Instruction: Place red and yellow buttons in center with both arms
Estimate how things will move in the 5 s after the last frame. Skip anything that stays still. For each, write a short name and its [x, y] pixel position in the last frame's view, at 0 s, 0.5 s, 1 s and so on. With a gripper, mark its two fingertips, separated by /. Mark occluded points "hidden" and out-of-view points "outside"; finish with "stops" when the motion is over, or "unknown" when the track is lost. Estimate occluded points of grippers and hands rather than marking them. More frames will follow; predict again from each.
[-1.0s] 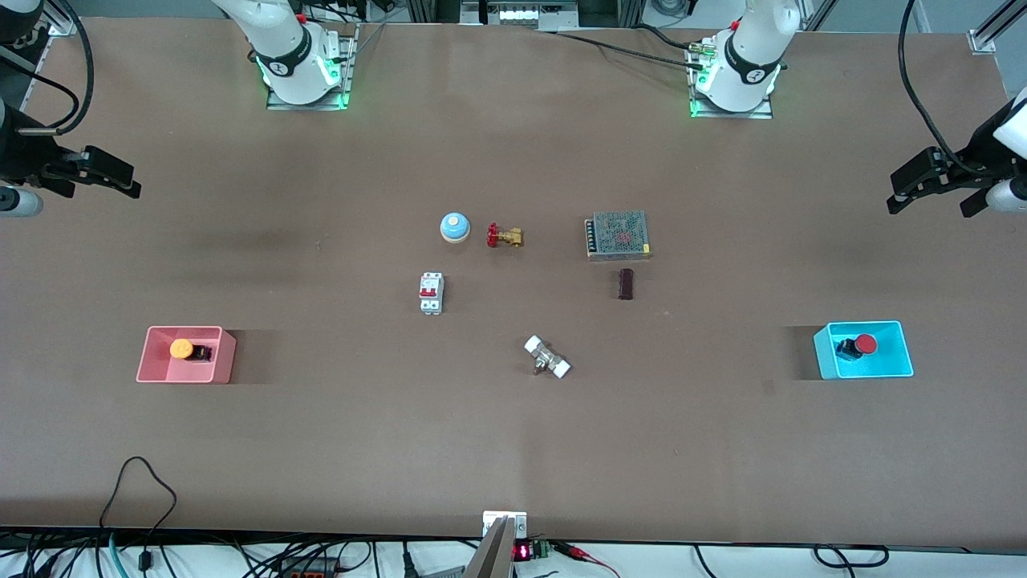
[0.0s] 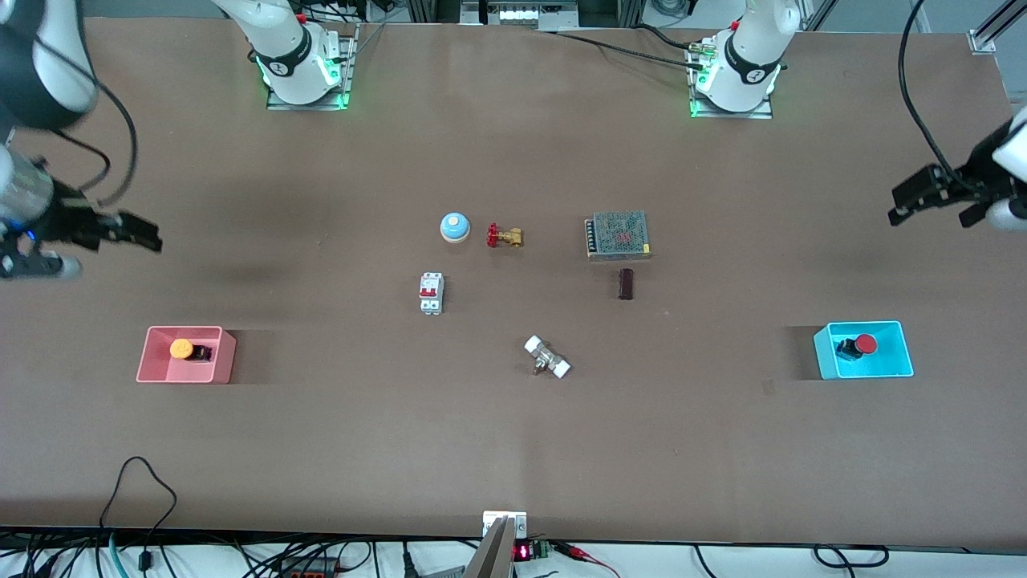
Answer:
yellow push button: [189, 350] [189, 350] [189, 350] [189, 350] [189, 350] [189, 350] [185, 351] [174, 348] [203, 342] [270, 337] [336, 332]
red push button: [857, 345] [857, 345] [857, 345] [857, 345] [857, 345] [863, 346] [884, 346] [856, 344] [808, 342] [758, 340] [708, 337]
robot's left gripper: [893, 219]/[958, 222] [890, 282]/[948, 281] [872, 325]/[923, 327] [852, 342]/[897, 342] [846, 343]/[884, 344] [854, 344]/[873, 345] [880, 343]/[901, 344] [864, 339]/[886, 341] [787, 339]/[808, 340] [717, 335]/[737, 335] [681, 333]/[700, 331]
robot's right gripper: [98, 244]/[155, 245] [127, 317]/[178, 320] [148, 344]/[195, 345] [157, 346]/[202, 347] [161, 348]/[206, 349] [162, 349]/[205, 350] [176, 352]/[194, 352] [153, 355]/[172, 354] [211, 350]/[232, 346] [314, 334]/[333, 332] [353, 335]/[370, 334]

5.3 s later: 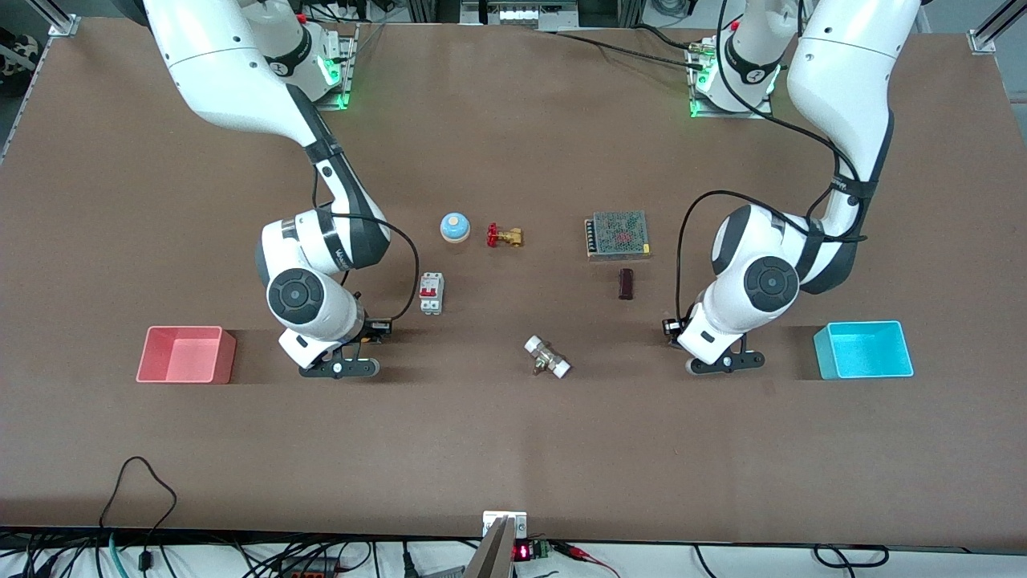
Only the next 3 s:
robot's left gripper: [674, 334]/[693, 332] [672, 342]/[709, 336] [741, 335]/[787, 328] [819, 300]/[875, 297] [862, 255]/[925, 255] [870, 231]/[937, 236] [874, 230]/[942, 234]
robot's right gripper: [355, 335]/[372, 335] [356, 333]/[383, 332] [303, 336]/[353, 338] [184, 303]/[240, 311] [78, 249]/[138, 257] [74, 211]/[135, 214] [73, 192]/[134, 193]

